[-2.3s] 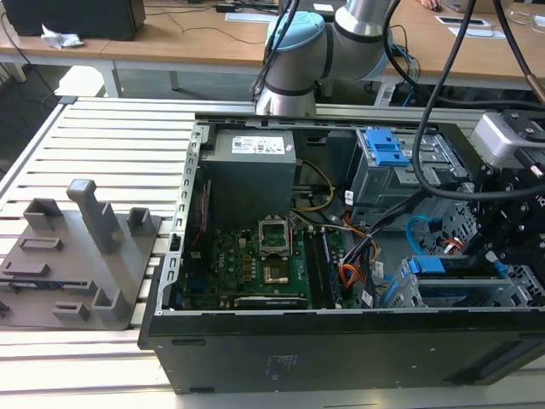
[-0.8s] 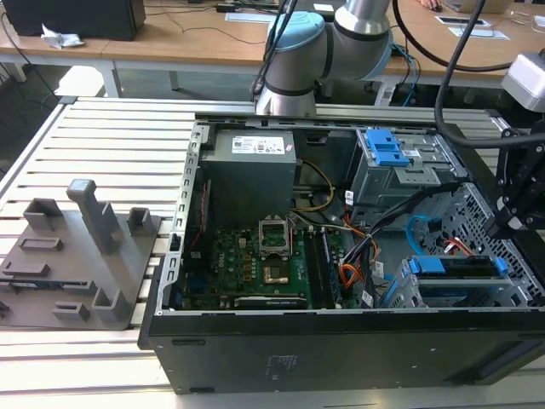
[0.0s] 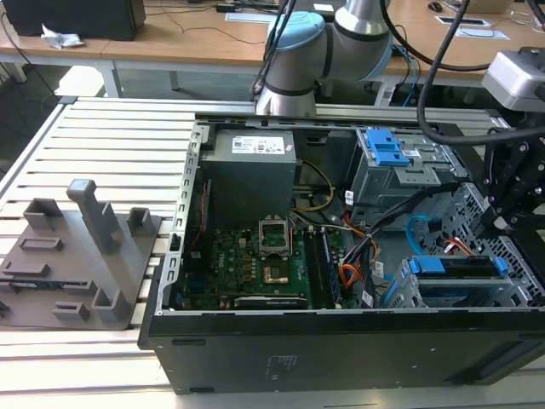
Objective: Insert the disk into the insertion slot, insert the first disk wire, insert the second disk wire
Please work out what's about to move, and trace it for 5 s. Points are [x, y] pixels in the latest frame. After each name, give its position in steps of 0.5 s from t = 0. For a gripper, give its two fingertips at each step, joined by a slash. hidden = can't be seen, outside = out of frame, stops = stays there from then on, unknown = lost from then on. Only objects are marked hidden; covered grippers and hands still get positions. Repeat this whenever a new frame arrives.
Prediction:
gripper: [495, 227]/[495, 227] [475, 228]/[475, 229] [475, 228]/[475, 229] [475, 228]/[475, 229] [471, 221]/[480, 236] [462, 208]/[471, 222] [461, 207]/[471, 221] [461, 208]/[473, 221] [452, 206]/[464, 219] [439, 208]/[450, 221] [435, 211]/[446, 223]

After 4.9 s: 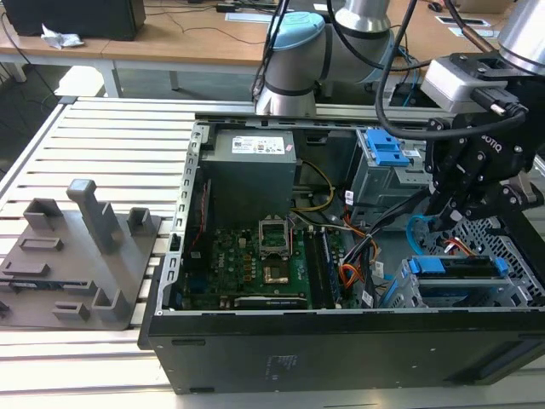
blue SATA cable: [421, 231] [421, 231] [421, 230] [421, 229] [424, 231] [427, 233] [430, 236] stops
gripper: [436, 210]/[447, 223] [432, 214]/[442, 227] [432, 215]/[442, 228] [435, 219]/[438, 223] [435, 219]/[438, 223] [450, 218]/[453, 223] [457, 231]/[461, 236] [461, 239]/[465, 243] [463, 241]/[467, 246] [462, 239]/[465, 244] [461, 237]/[464, 241]

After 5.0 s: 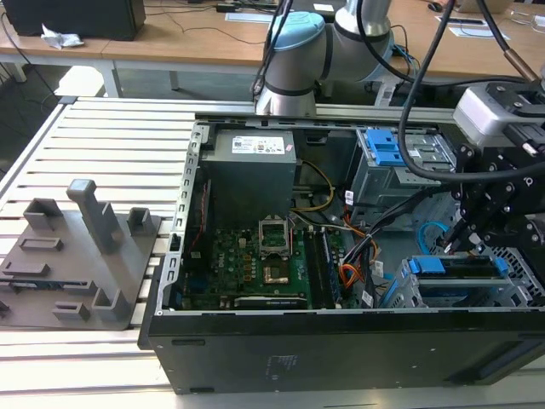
gripper: [461, 237]/[464, 241] [460, 238]/[463, 243] [464, 240]/[466, 245] [463, 244]/[466, 249] [464, 245]/[467, 250] [465, 247]/[468, 251] [465, 248]/[468, 253] [466, 250]/[469, 255] [465, 252]/[468, 257] [464, 249]/[469, 259] [468, 243]/[474, 253]

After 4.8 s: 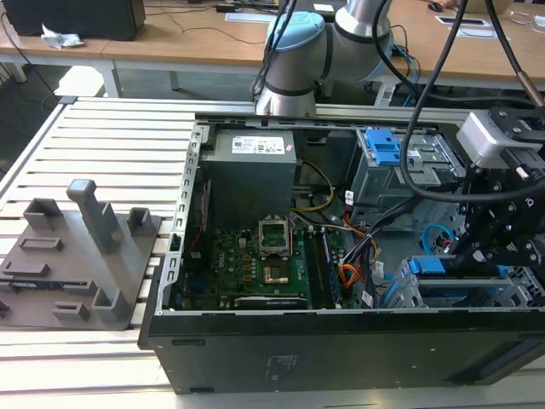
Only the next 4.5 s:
gripper: [465, 248]/[470, 258] [473, 236]/[479, 246] [478, 230]/[484, 240] [482, 229]/[485, 234] [483, 231]/[484, 231] [476, 231]/[476, 232] [463, 232]/[463, 233] [457, 233]/[457, 233] stops

